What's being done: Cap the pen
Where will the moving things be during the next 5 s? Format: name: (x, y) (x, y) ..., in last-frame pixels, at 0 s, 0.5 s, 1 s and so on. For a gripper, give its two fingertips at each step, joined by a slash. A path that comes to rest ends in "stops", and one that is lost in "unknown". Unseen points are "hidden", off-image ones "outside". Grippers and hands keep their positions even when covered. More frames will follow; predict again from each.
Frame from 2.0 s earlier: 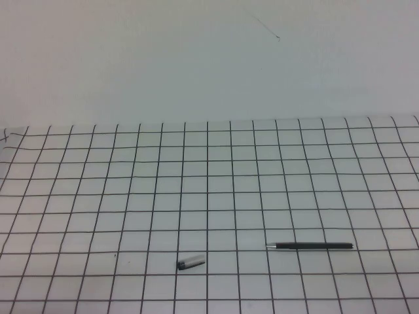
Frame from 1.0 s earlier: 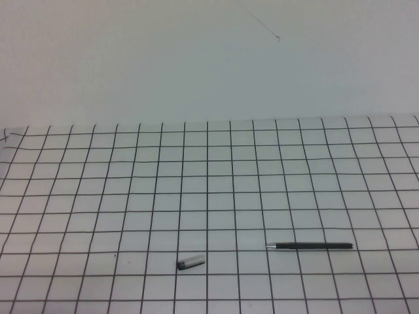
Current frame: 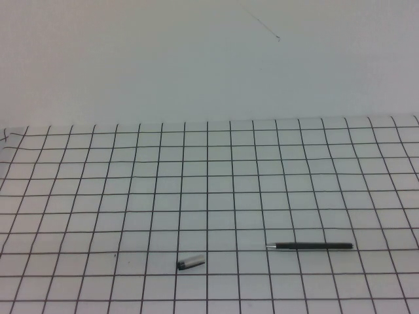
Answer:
left gripper: outside outside outside outside (22, 298)/(17, 292) (73, 243)/(76, 232) (128, 221)/(132, 210) (171, 260)/(165, 244) (188, 277)/(180, 258) (188, 277)/(181, 259) (186, 276)/(181, 261)

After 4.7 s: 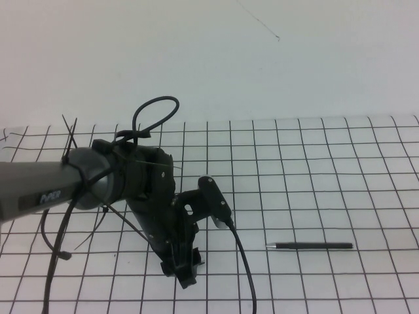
clear pen cap with black clip: (191, 262) (190, 266) (192, 249) (198, 203) (200, 177) (155, 212) (150, 211) (146, 207) (144, 207) (145, 208) (155, 214)
black pen: (310, 246) (310, 246) (310, 246) (310, 246) (310, 246) (310, 246) (310, 246) (310, 247) (307, 245) (298, 224) (289, 220)
left gripper: (187, 276)/(181, 260) (186, 276)/(181, 263) (187, 257)/(184, 246) (194, 211)/(190, 201) (194, 186)/(189, 176) (148, 221)/(144, 210) (143, 221)/(137, 208) (139, 217)/(133, 205) (138, 217)/(132, 204) (139, 218)/(132, 205) (148, 222)/(142, 211)
right gripper: outside outside outside outside (388, 246)/(380, 234) (365, 243)/(346, 226) (356, 258)/(344, 238) (344, 261)/(335, 243) (337, 256)/(334, 245) (319, 242)/(322, 233) (307, 246)/(313, 240)

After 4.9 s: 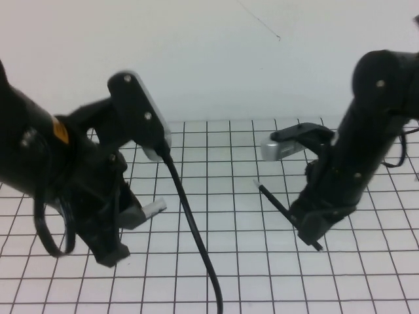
clear pen cap with black clip: (149, 211) (180, 227) (210, 242) (240, 258) (237, 249) (238, 249) (240, 251) (240, 253) (243, 259) (242, 259) (236, 247)
black pen: (289, 215) (291, 239) (293, 262) (295, 285) (283, 297) (281, 300) (282, 300) (283, 303) (280, 307) (275, 311) (277, 312)
left gripper: (142, 220)/(136, 208) (172, 233)/(169, 221) (201, 246)/(203, 234) (231, 260)/(236, 247) (229, 252)/(234, 238) (229, 251)/(236, 238) (230, 249)/(239, 237) (230, 250)/(239, 239) (232, 256)/(241, 244) (231, 255)/(240, 244) (226, 245)/(234, 234)
right gripper: (306, 241)/(312, 234) (310, 265)/(317, 261) (314, 290)/(322, 287) (318, 313)/(327, 313) (307, 313)/(316, 313) (306, 313)/(316, 313) (306, 313)/(316, 313) (308, 313)/(317, 313) (305, 313)/(315, 313) (299, 313)/(309, 313) (300, 313)/(310, 313)

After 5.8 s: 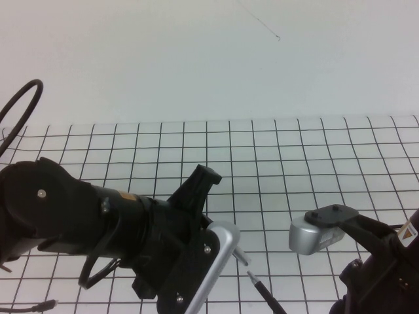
clear pen cap with black clip: (238, 253) (240, 262) hidden hidden hidden hidden hidden hidden (275, 195) (267, 206) (267, 206)
black pen: (280, 312) (280, 312) (283, 312) (286, 312) (288, 312) (291, 307) (293, 303) (293, 254) (286, 229) (279, 234) (279, 234)
left gripper: (228, 250)/(236, 239) (229, 259)/(238, 248) (237, 268)/(246, 258) (249, 277)/(260, 268) (259, 283)/(270, 273) (257, 280)/(266, 263) (255, 276)/(263, 253) (205, 240)/(208, 202) (161, 221)/(166, 164) (98, 268)/(109, 168) (38, 308)/(52, 216)
right gripper: (303, 313)/(313, 313) (304, 313)/(314, 313) (306, 313)/(316, 313) (308, 313)/(318, 313) (310, 313)/(320, 313) (310, 313)/(320, 313) (309, 313)/(319, 313) (302, 278)/(312, 276) (287, 253)/(302, 250) (273, 208)/(296, 209) (330, 170)/(338, 139)

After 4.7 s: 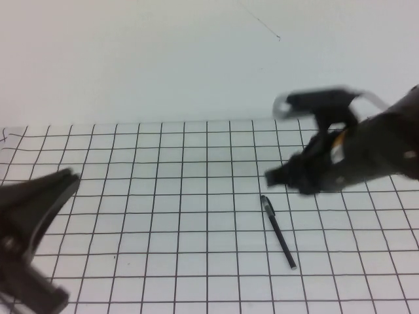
left gripper: (65, 298)/(76, 176) (20, 313)/(37, 242) (16, 313)/(33, 236) (11, 313)/(29, 230) (16, 313)/(35, 234) stops
right gripper: (270, 181)/(296, 183) (371, 164)/(367, 110) outside outside outside outside outside outside outside outside outside

